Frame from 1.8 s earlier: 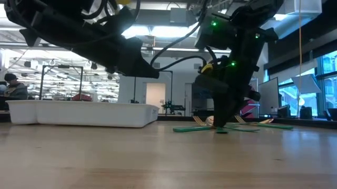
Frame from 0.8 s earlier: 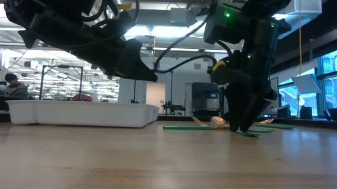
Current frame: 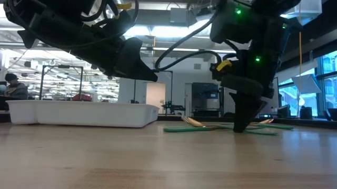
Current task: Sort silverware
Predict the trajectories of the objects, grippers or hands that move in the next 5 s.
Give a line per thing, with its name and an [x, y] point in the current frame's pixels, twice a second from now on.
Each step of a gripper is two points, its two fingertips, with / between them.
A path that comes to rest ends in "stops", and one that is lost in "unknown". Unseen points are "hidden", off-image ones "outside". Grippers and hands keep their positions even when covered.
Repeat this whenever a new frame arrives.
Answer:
gold spoon with green handle: [231, 128] [196, 117] [161, 106] [137, 106] [131, 123] [131, 130] [136, 129] [147, 129] [159, 128] [159, 128] [169, 129]
gold fork with green handle: [223, 126] [220, 126] [217, 126] [216, 127] [216, 127] [215, 127] [214, 127] [212, 127] [210, 127] stops
gold knife with green handle: [204, 129] [204, 129] [204, 130] [205, 130] [205, 131] [207, 131] [209, 131] [209, 131] [210, 131] [210, 131] [220, 130]
robot's left gripper: [150, 77]/[156, 78] [148, 76]/[155, 76] [176, 53]/[183, 49] [176, 54]/[184, 50] [126, 35]/[129, 31] [117, 45]/[119, 42] [109, 47]/[112, 45] [78, 63]/[79, 59] [85, 90]/[87, 87] [90, 91]/[92, 88] [88, 105]/[87, 102]
robot's right gripper: [240, 131]/[241, 131] [222, 97]/[223, 97] [185, 49]/[185, 49] [186, 66]/[186, 66] [172, 82]/[166, 85] [155, 132]/[152, 129] [155, 142]/[155, 142] [162, 114]/[162, 114] [152, 94]/[153, 97] [152, 128]/[155, 127] [167, 124]/[168, 124]

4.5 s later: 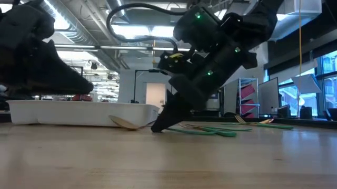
gold spoon with green handle: [159, 128] [169, 129] [206, 80] [221, 53] [219, 50] [214, 52] [192, 53] [147, 64] [136, 89] [138, 92] [137, 94]
gold knife with green handle: [210, 131] [220, 130] [214, 130] stops
robot's left gripper: [90, 91]/[92, 88] [88, 105]/[87, 102] [138, 88]/[140, 86] [188, 53]/[200, 41] [191, 37]/[203, 26] [197, 33]/[198, 32] [179, 23]/[179, 23] [139, 51]/[139, 51] [136, 84]/[136, 84] [140, 89]/[140, 89] [139, 81]/[139, 81]
robot's right gripper: [152, 128]/[155, 127] [167, 124]/[168, 124] [214, 60]/[214, 60] [214, 46]/[215, 46] [211, 40]/[211, 40] [210, 47]/[210, 47] [213, 41]/[216, 41] [223, 31]/[227, 30] stops

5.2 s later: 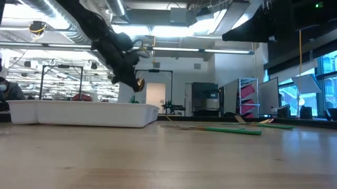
gold spoon with green handle: [136, 96] [134, 108] hidden hidden hidden hidden hidden hidden hidden hidden hidden
gold knife with green handle: [212, 130] [212, 130] [212, 130] [212, 130] [212, 130] [212, 129] [212, 129] [209, 129] [203, 128] [213, 130] [215, 131]
robot's left gripper: [138, 89]/[138, 89] [134, 102]/[136, 101] [132, 81]/[136, 79] [168, 52]/[169, 49] [172, 43]/[173, 39] [142, 46]/[145, 45] [117, 49]/[120, 47] [122, 63]/[125, 62] stops
robot's right gripper: [222, 31]/[225, 31] [223, 32]/[225, 32] [238, 27]/[240, 26] [249, 73]/[246, 78] [216, 123]/[215, 121] [216, 137]/[216, 137] [206, 106]/[206, 106] [205, 110]/[205, 111] [197, 130]/[198, 129] [198, 120]/[198, 120] [209, 112]/[209, 112]

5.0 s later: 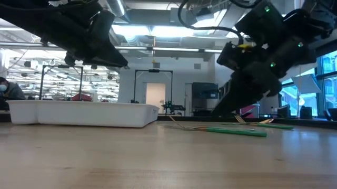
gold fork with green handle: [210, 127] [204, 128] [203, 128] [201, 128] [197, 128] [189, 127] [189, 127] [190, 127] [171, 129] [152, 130] [146, 130]
gold knife with green handle: [215, 131] [211, 131] [210, 132] [210, 132] [209, 132] [210, 132] [211, 132] [211, 132] [197, 133] [183, 134] [176, 134]
robot's left gripper: [124, 64]/[127, 62] [124, 64]/[127, 62] [124, 64]/[127, 63] [124, 64]/[127, 63] [124, 64]/[127, 63] [124, 65]/[127, 64] [125, 65]/[128, 64] [125, 66]/[128, 64] [124, 66]/[127, 65] [109, 35]/[111, 32] [106, 39]/[107, 36]
robot's right gripper: [209, 112]/[209, 112] [205, 129]/[204, 128] [207, 116]/[206, 116] [207, 133]/[204, 132] [202, 132]/[202, 132] [193, 94]/[193, 94] [186, 107]/[180, 104] [190, 127]/[181, 123] [158, 133]/[157, 132] [133, 88]/[130, 91] [155, 125]/[149, 123]

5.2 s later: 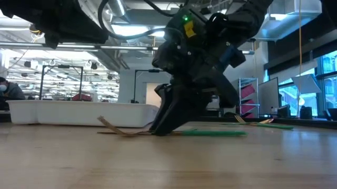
gold fork with green handle: [145, 130] [161, 127] [188, 109] [184, 60] [180, 47] [179, 46] [140, 74] [66, 120] [43, 126] stops
gold knife with green handle: [173, 133] [179, 132] [190, 131] stops
robot's left gripper: [106, 39]/[108, 36] [105, 40]/[107, 37] [105, 45]/[107, 42] [122, 57]/[125, 56] [167, 48]/[175, 36] [163, 41]/[172, 29] [172, 29]/[173, 27] [172, 25]/[172, 25] [66, 52]/[66, 52] [45, 107]/[46, 107] [46, 125]/[46, 126]
robot's right gripper: [154, 130]/[150, 129] [165, 121]/[165, 121] [192, 103]/[192, 103] [178, 49]/[178, 49] [177, 39]/[177, 39] [178, 39]/[178, 39] [176, 40]/[176, 40] [176, 45]/[178, 45] [194, 56]/[192, 54] stops

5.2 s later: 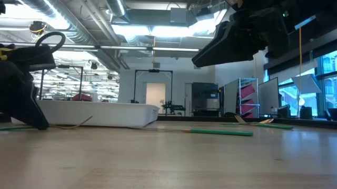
gold fork with green handle: [43, 126] [80, 100] [116, 73] [128, 77] [114, 96] hidden hidden hidden hidden hidden hidden
robot's left gripper: [44, 129]/[42, 130] [18, 128]/[18, 128] [124, 37]/[124, 37] [133, 77]/[133, 77] [118, 96]/[118, 96] [115, 108]/[115, 108] [115, 100]/[120, 98] [133, 69]/[135, 68] [126, 76]/[127, 75] [131, 73]/[132, 73] [128, 58]/[129, 57]
robot's right gripper: [194, 55]/[192, 54] [237, 58]/[231, 54] [251, 49]/[245, 45] [257, 60]/[252, 56] [255, 58]/[251, 54] [254, 57]/[251, 53] [255, 58]/[251, 54] [238, 72]/[236, 69] [200, 94]/[198, 96] [186, 137]/[187, 134] [199, 151]/[199, 150]

